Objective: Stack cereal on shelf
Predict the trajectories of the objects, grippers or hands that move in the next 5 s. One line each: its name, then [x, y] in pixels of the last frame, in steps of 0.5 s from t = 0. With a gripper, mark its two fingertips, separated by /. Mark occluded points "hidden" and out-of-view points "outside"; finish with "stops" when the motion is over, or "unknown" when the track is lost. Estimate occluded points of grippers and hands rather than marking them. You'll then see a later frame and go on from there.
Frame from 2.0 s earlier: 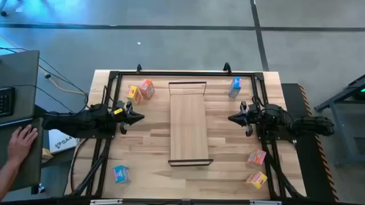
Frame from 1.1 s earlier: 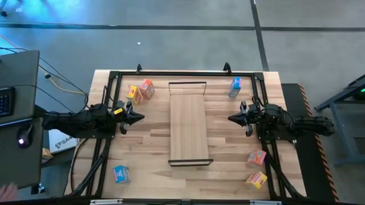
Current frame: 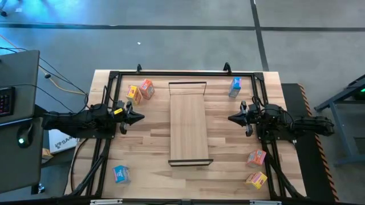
robot's right gripper: [228, 118]/[228, 118] [228, 118]/[228, 118] [228, 118]/[228, 118] [228, 118]/[228, 118] [228, 118]/[228, 118] [228, 118]/[228, 118] [228, 118]/[228, 118] [243, 91]/[243, 91] [233, 79]/[238, 79] [234, 78]/[243, 79] [234, 81]/[243, 82]

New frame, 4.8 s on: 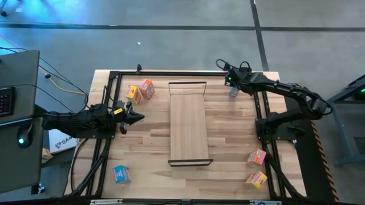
blue cereal box: [235, 87] [235, 87] [235, 87] [235, 87] [235, 87] [235, 87] [236, 88] [225, 97] [208, 101] [198, 101] [194, 102]
robot's right gripper: [235, 81]/[244, 82] [235, 80]/[244, 82] [231, 80]/[240, 83] [232, 81]/[241, 83] [233, 81]/[241, 83] [233, 82]/[242, 84] [237, 83]/[239, 83] [225, 95]/[226, 94] [208, 100]/[209, 97] [196, 97]/[199, 93] [192, 101]/[194, 97]

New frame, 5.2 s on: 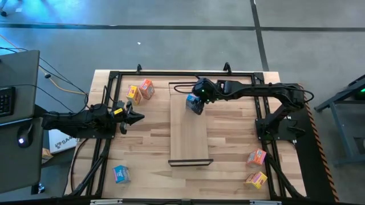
robot's right gripper: [192, 103]/[195, 96] [196, 103]/[199, 94] [205, 102]/[207, 97] [206, 101]/[207, 100] [201, 100]/[201, 100] [201, 99]/[201, 99] [199, 107]/[199, 107] [201, 113]/[201, 113] [193, 102]/[193, 102] [179, 103]/[179, 103] [182, 103]/[182, 103]

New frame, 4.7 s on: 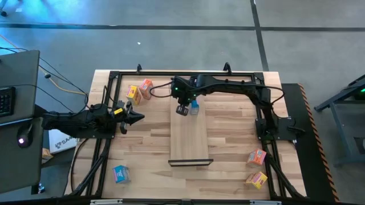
blue cereal box: [194, 104] [194, 104] [195, 104] [197, 105] [198, 106] [203, 106] [212, 107] [221, 107] stops
robot's right gripper: [180, 102]/[180, 102] [184, 105]/[184, 105] [188, 105]/[188, 105] [184, 110]/[184, 110] [188, 109]/[188, 109] [190, 109]/[190, 109] [189, 108]/[189, 108] [200, 104]/[200, 104] [233, 109]/[233, 109] [228, 107]/[234, 105] [227, 103]/[233, 101]

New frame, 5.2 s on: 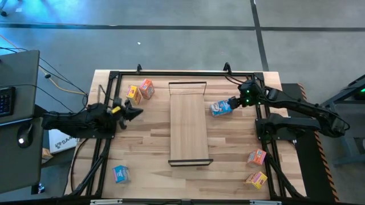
blue cereal box: [222, 108] [222, 108] [222, 108] [222, 108] [222, 108] [222, 108] [222, 108] [220, 108] [220, 106] [217, 108] [231, 106]
robot's left gripper: [143, 110]/[143, 110] [138, 93]/[138, 93] [167, 102]/[170, 106] [194, 107]/[198, 111] [211, 110]/[212, 111] [212, 112]/[212, 112] [211, 113]/[211, 113] [210, 114]/[210, 114] [210, 114]/[210, 114] [214, 113]/[214, 113] [215, 111]/[215, 111]
robot's right gripper: [227, 102]/[233, 101] [229, 102]/[236, 102] [227, 101]/[234, 100] [227, 103]/[233, 102] [230, 105]/[235, 103] [233, 100]/[238, 100] [234, 102]/[234, 102] [227, 102]/[227, 102] [226, 99]/[226, 99] [222, 104]/[222, 104] [219, 106]/[219, 106]

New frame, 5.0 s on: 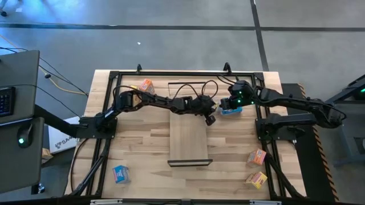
blue cereal box: [231, 106] [234, 106] [234, 106] [233, 106] [232, 106] [230, 107] [228, 107] [223, 107] stops
robot's left gripper: [215, 111]/[215, 111] [217, 104]/[217, 104] [223, 108]/[223, 108] [224, 106]/[224, 106] [225, 106]/[225, 106] [223, 109]/[223, 109] [220, 109]/[220, 109] [215, 110]/[215, 110] [209, 105]/[209, 105] [214, 94]/[214, 94] [217, 97]/[217, 97]
robot's right gripper: [219, 106]/[219, 106] [241, 106]/[241, 106] [249, 102]/[249, 102] [248, 103]/[248, 103] [242, 104]/[242, 104] [238, 104]/[238, 104] [234, 101]/[234, 101] [228, 103]/[228, 103] [224, 102]/[224, 102] [225, 87]/[225, 87] [230, 84]/[230, 84]

